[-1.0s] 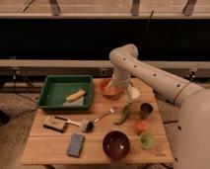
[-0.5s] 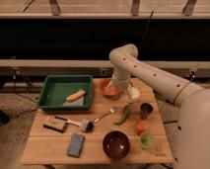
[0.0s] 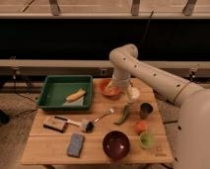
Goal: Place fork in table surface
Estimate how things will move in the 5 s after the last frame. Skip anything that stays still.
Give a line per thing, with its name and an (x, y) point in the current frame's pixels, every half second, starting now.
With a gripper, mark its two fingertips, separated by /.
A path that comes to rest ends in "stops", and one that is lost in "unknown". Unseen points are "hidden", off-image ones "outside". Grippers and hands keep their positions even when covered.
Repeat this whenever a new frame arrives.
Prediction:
robot's right gripper: (128, 101)/(107, 95) (128, 101)/(107, 95) (128, 101)/(107, 95) (128, 101)/(107, 95) (119, 105)/(99, 100) (117, 112)/(98, 106) (118, 114)/(100, 107) (119, 113)/(101, 106) (118, 112)/(101, 108) (113, 111)/(107, 110) (112, 110)/(111, 109)

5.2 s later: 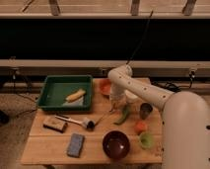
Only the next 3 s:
metal fork: (105, 116) (105, 110) (106, 107) (105, 108) (106, 111) (106, 113) (107, 114)
robot's right gripper: (114, 108)/(113, 108) (114, 101)/(113, 101) (114, 98)/(113, 98) (114, 99)/(113, 99) (115, 102)/(113, 102) (120, 104)/(109, 102) (124, 106)/(105, 103)

